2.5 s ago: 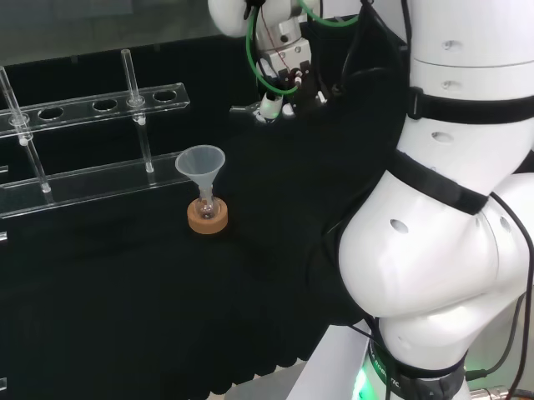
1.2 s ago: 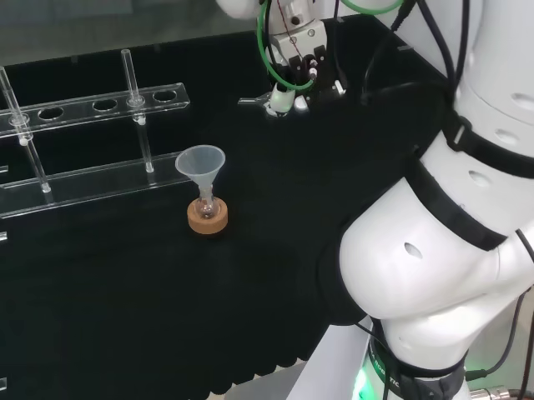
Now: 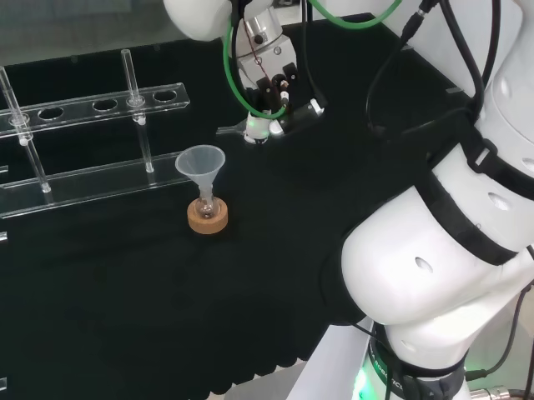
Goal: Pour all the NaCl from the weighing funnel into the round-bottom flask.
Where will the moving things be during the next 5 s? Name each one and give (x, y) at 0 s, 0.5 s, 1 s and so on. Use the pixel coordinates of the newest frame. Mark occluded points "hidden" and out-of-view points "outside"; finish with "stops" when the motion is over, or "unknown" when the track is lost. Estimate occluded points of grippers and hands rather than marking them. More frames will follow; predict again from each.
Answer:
glass weighing funnel: (255, 128) (252, 138) (249, 140) (248, 140) (245, 138) (241, 136) (238, 134) (235, 136) (233, 139) (229, 140) (229, 141)
robot's hand: (266, 141) (265, 149) (263, 152) (264, 151) (262, 149) (262, 147) (254, 144) (256, 143) (252, 146) (250, 145) (248, 143)

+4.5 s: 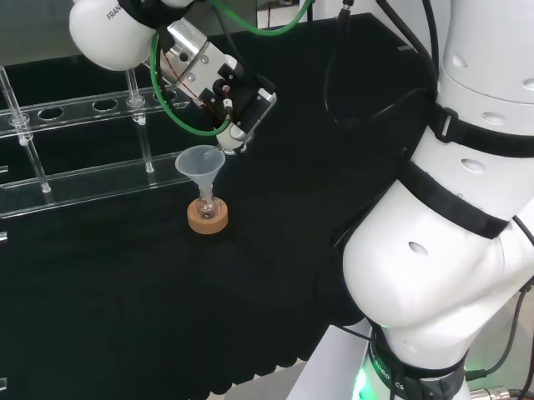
robot's hand: (250, 145) (248, 143) (249, 143) (250, 142) (248, 141) (249, 140) (248, 139) (246, 138) stops

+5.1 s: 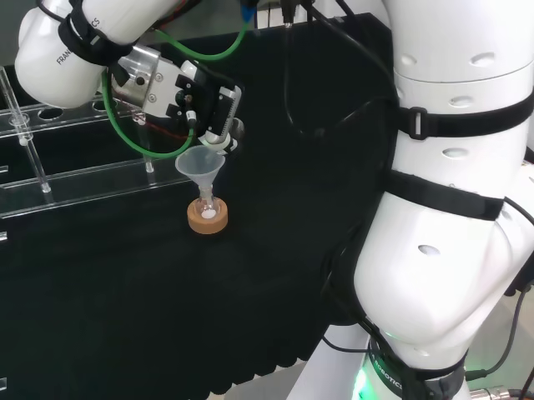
glass weighing funnel: (222, 141) (222, 140) (221, 140) (220, 141) (219, 141) (219, 140) (220, 139) (223, 136) (223, 132) (223, 127) (227, 121)

